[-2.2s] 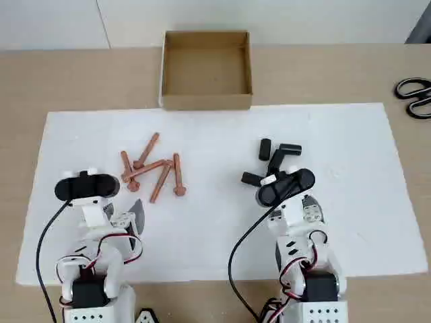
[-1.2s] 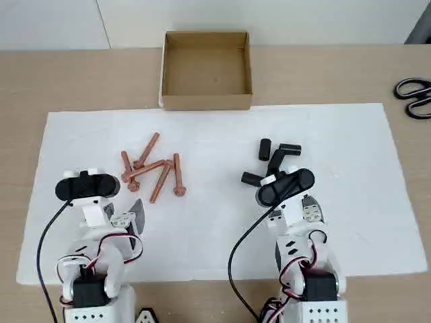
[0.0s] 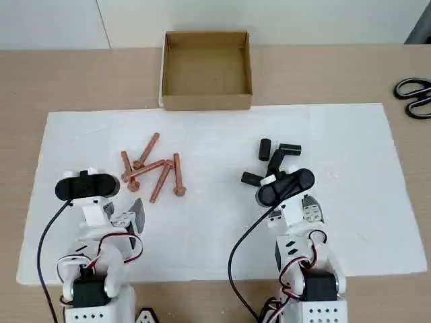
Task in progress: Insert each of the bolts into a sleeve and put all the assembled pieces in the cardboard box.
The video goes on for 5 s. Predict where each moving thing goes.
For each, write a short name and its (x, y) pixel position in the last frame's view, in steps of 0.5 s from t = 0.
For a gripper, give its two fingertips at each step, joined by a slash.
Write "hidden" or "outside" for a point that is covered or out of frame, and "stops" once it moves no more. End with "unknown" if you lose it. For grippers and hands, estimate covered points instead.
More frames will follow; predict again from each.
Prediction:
black sleeve: (272, 174) (272, 174) (272, 174) (272, 174) (272, 174) (277, 177) (284, 180) (288, 182) (288, 182) (291, 184) (292, 183)
left gripper: (111, 201)/(139, 197) (96, 196)/(127, 192) (85, 183)/(115, 179) (83, 181)/(114, 177) (85, 183)/(115, 178) (85, 183)/(115, 178) (85, 183)/(115, 177) (85, 183)/(114, 177) (85, 183)/(114, 177) (87, 185)/(116, 180) (92, 186)/(121, 183)
right gripper: (269, 204)/(302, 191) (304, 199)/(347, 193) (310, 204)/(351, 195) (283, 201)/(313, 183) (247, 195)/(265, 168) (243, 192)/(258, 164) (246, 188)/(261, 162) (249, 187)/(263, 162) (251, 189)/(263, 166) (252, 187)/(259, 170) (253, 181)/(259, 167)

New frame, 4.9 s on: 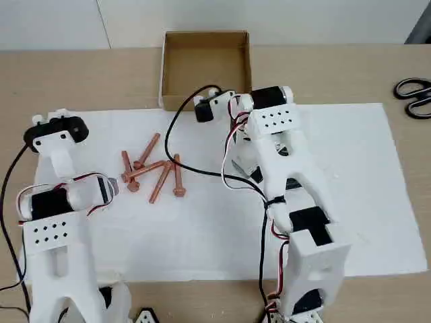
copper bolt: (162, 180) (162, 180) (162, 180) (162, 180) (162, 180) (162, 180) (162, 180) (161, 172) (161, 150) (151, 111) (142, 131)
black sleeve: (255, 176) (265, 172) (265, 172) (265, 172) (265, 172) (265, 172) (265, 172) (265, 172) hidden (283, 136) (273, 183)
left gripper: (87, 185)/(116, 180) (112, 192)/(141, 194) (123, 179)/(150, 182) (143, 180)/(169, 186) (156, 177)/(177, 183) (157, 175)/(172, 179) (159, 175)/(168, 178) (159, 165)/(168, 168) (159, 142)/(168, 145) (147, 111)/(158, 112) (140, 127)/(152, 126)
right gripper: (251, 182)/(258, 168) (261, 179)/(265, 165) (261, 179)/(265, 165) (261, 179)/(265, 165) (261, 179)/(265, 165) (261, 179)/(265, 165) (261, 179)/(265, 165) (264, 171)/(269, 158) (270, 152)/(279, 142) (273, 139)/(289, 131) (262, 182)/(281, 175)

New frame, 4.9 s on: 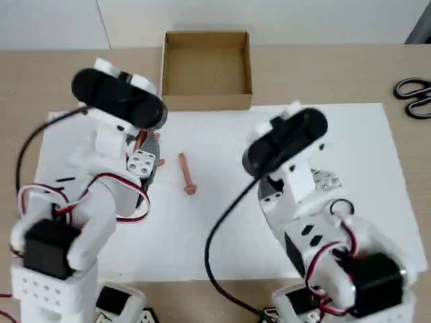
copper bolt: (141, 137) (145, 110) (183, 116) (208, 135) (207, 139) (213, 145) (214, 145) (215, 148) (217, 157) (219, 170) (224, 180)
black sleeve: (276, 183) (261, 180) (238, 186) (228, 184) (228, 184) (228, 185) stops
left gripper: (139, 131)/(152, 131) (140, 111)/(156, 106) (177, 116)/(193, 113) (201, 135)/(218, 133) (201, 139)/(218, 137) (206, 145)/(222, 143) (207, 145)/(224, 144) (208, 147)/(225, 146) (210, 158)/(227, 157) (212, 171)/(229, 170) (209, 171)/(233, 185)
right gripper: (265, 182)/(284, 176) (252, 182)/(269, 175) (229, 188)/(245, 180) (218, 188)/(234, 179) (218, 188)/(234, 179) (219, 190)/(235, 180) stops

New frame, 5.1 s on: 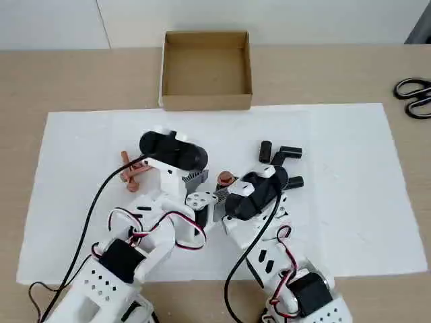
copper bolt: (226, 182) (224, 184) hidden (245, 72) (238, 38) (231, 55) hidden (231, 72) stops
black sleeve: (225, 187) (224, 188) hidden (244, 76) (238, 40) (231, 56) hidden (231, 73) stops
left gripper: (207, 170)/(234, 188) (170, 144)/(207, 149) (53, 163)/(89, 144) (53, 178)/(89, 161) (53, 179)/(90, 163) (58, 183)/(94, 168) (57, 183)/(94, 168) (58, 185)/(95, 171) (56, 187)/(94, 173) stops
right gripper: (219, 191)/(234, 181) (220, 189)/(237, 180) (249, 179)/(265, 171) (238, 79)/(253, 73) (230, 42)/(245, 37) (222, 59)/(240, 53) (215, 47)/(245, 38) (232, 48)/(265, 40) (270, 38)/(315, 32) (292, 125)/(330, 125) (292, 154)/(316, 172)

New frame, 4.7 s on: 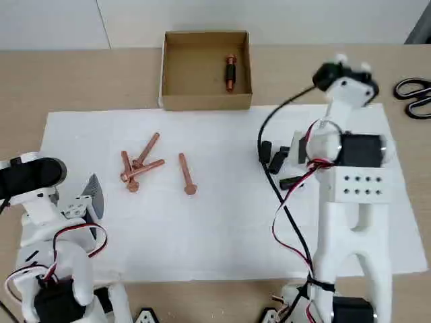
black sleeve: (292, 183) (292, 183) (292, 183) (292, 184) (292, 185) (291, 191) (297, 197) (300, 199) stops
right gripper: (296, 143)/(325, 158) (289, 162)/(310, 181) (284, 170)/(301, 191) (281, 174)/(297, 194) (278, 178)/(295, 197) (283, 179)/(297, 198) (286, 179)/(302, 198) (289, 190)/(306, 197) (291, 193)/(308, 198) (291, 189)/(306, 204) (293, 190)/(301, 207)

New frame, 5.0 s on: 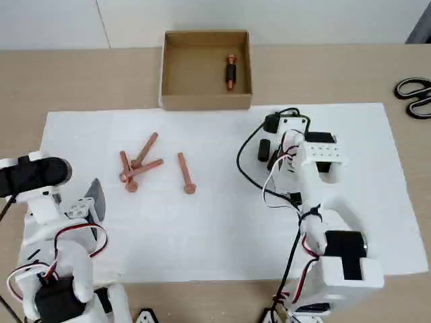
copper bolt: (187, 175) (187, 175) (187, 175) (187, 175) (187, 175) (187, 175) (187, 175) (187, 175) (191, 181) (183, 174) (174, 169)
black sleeve: (300, 199) (300, 196) (300, 178) (302, 178) (304, 178) (304, 181) stops
left gripper: (59, 189)/(96, 178) (59, 189)/(97, 178) (57, 186)/(94, 176) (81, 159)/(116, 147) (106, 133)/(138, 118) (131, 150)/(163, 139) (155, 167)/(188, 160) (172, 180)/(196, 177) (185, 185)/(197, 186) (176, 175)/(181, 181) (164, 167)/(165, 177)
right gripper: (293, 190)/(301, 207) (296, 189)/(300, 204) (296, 172)/(300, 186) (299, 172)/(301, 186) (301, 172)/(302, 186) (301, 174)/(302, 189) stops

